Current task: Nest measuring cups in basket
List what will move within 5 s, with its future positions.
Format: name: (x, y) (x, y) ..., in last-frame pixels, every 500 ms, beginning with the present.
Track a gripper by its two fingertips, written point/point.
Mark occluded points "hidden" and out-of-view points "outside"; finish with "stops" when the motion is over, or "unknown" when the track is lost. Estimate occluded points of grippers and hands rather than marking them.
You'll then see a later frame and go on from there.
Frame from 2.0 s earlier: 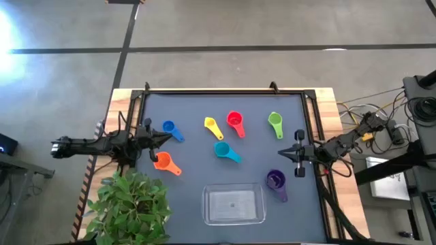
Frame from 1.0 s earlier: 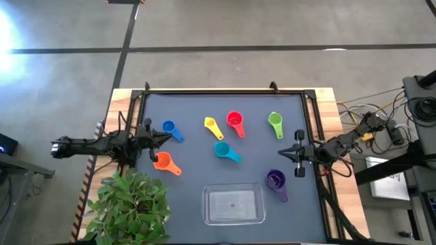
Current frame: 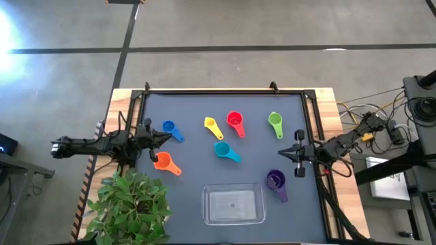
robot's left gripper: (172, 135)/(172, 135) (172, 135)/(172, 135) (172, 135)/(172, 135) (172, 135)/(172, 135) (172, 135)/(172, 135) (172, 135)/(172, 135) (172, 135)/(172, 135) (171, 133)/(171, 133) (166, 130)/(166, 130) (167, 137)/(167, 137) (163, 148)/(168, 152)

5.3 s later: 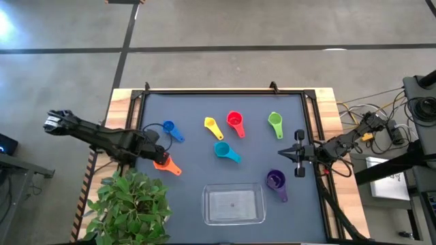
orange measuring cup: (166, 163) (166, 163) (166, 164) (173, 161) (191, 154) (214, 155) (233, 148) (239, 132) (236, 127) stops
robot's left gripper: (152, 150)/(160, 154) (151, 155)/(159, 157) (151, 158)/(159, 159) (163, 157)/(164, 157) (185, 137)/(185, 137) (208, 144)/(208, 144) (231, 134)/(231, 134) (229, 117)/(229, 117) stops
robot's right gripper: (277, 154)/(277, 154) (277, 154)/(277, 154) (277, 154)/(277, 154) (277, 154)/(277, 154) (277, 154)/(277, 154) (278, 152)/(278, 152) (278, 146)/(278, 143) (260, 147)/(264, 138) (246, 145)/(248, 137) (244, 141)/(245, 135) (245, 141)/(245, 141)

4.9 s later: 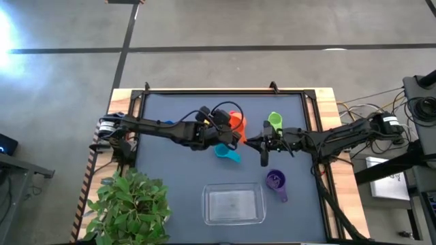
orange measuring cup: (237, 127) (243, 123) (256, 152) (263, 161) (269, 170) (276, 180) stops
robot's left gripper: (229, 116)/(229, 116) (223, 112)/(227, 116) (215, 119)/(222, 125) (211, 127)/(216, 132) (213, 130)/(218, 134) (213, 130)/(218, 135) (213, 130)/(218, 135) (214, 128)/(218, 133) (218, 130)/(222, 135) stops
robot's right gripper: (244, 141)/(244, 141) (251, 139)/(251, 139) (268, 166)/(268, 166) (283, 179)/(283, 179) (290, 189)/(290, 189) (290, 194)/(290, 193) (289, 189)/(289, 185) (287, 172)/(288, 167) (279, 148)/(282, 141) (260, 147)/(262, 140) (247, 139)/(250, 133)

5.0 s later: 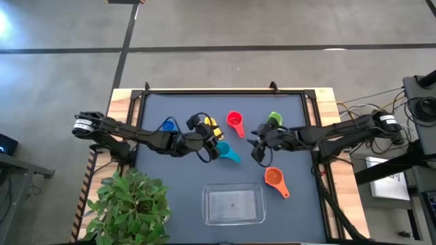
red measuring cup: (236, 122) (236, 122) (236, 122) (236, 122) (236, 122) (235, 122) (235, 123) (240, 126) (260, 148) (275, 170) (277, 175)
robot's left gripper: (219, 127)/(223, 132) (220, 133)/(223, 139) (211, 134)/(214, 140) (202, 134)/(205, 139) (202, 133)/(205, 139) (202, 133)/(205, 139) (202, 134)/(205, 139) (203, 137)/(206, 142) stops
robot's right gripper: (247, 139)/(250, 133) (238, 144)/(241, 137) (235, 137)/(238, 131) (236, 131)/(240, 126) (236, 132)/(243, 123) (233, 132)/(240, 123) (237, 127)/(240, 123) (244, 133)/(248, 129) (264, 159)/(268, 155) (282, 182)/(286, 178) (282, 185)/(287, 181)

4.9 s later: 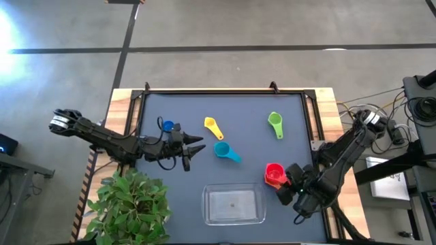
orange measuring cup: (276, 181) (276, 181) (277, 181) (277, 182) (276, 180) (273, 178) (269, 172) (262, 156) (250, 133) (246, 128) (244, 128)
purple measuring cup: (277, 184) (277, 184) (277, 184) (277, 184) (276, 182) (273, 180) (269, 173) (262, 158) (250, 135) (246, 130) (244, 129)
red measuring cup: (277, 175) (277, 176) (277, 178) (277, 179) (275, 177) (272, 176) (268, 170) (261, 154) (249, 131) (245, 126) (244, 126)
robot's right gripper: (282, 185)/(287, 181) (283, 188)/(290, 182) (279, 190)/(289, 182) (275, 191)/(287, 182) (271, 194)/(284, 185) (273, 189)/(280, 184) (272, 184)/(276, 181) (265, 163)/(269, 159) (252, 140)/(256, 137) (249, 132)/(253, 129) (246, 135)/(250, 130)

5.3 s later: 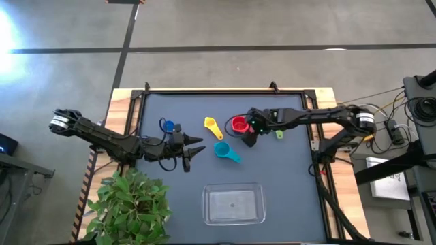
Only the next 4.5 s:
teal measuring cup: (226, 152) (226, 152) (226, 152) (226, 152) (226, 151) (229, 144) (239, 129) (244, 125) stops
robot's right gripper: (246, 133)/(252, 125) (236, 147)/(241, 138) (232, 155)/(236, 145) (231, 159)/(234, 150) (231, 157)/(233, 152) (233, 146)/(236, 141) (245, 131)/(248, 127) (244, 131)/(250, 126) (244, 131)/(250, 124) (250, 138)/(256, 131)

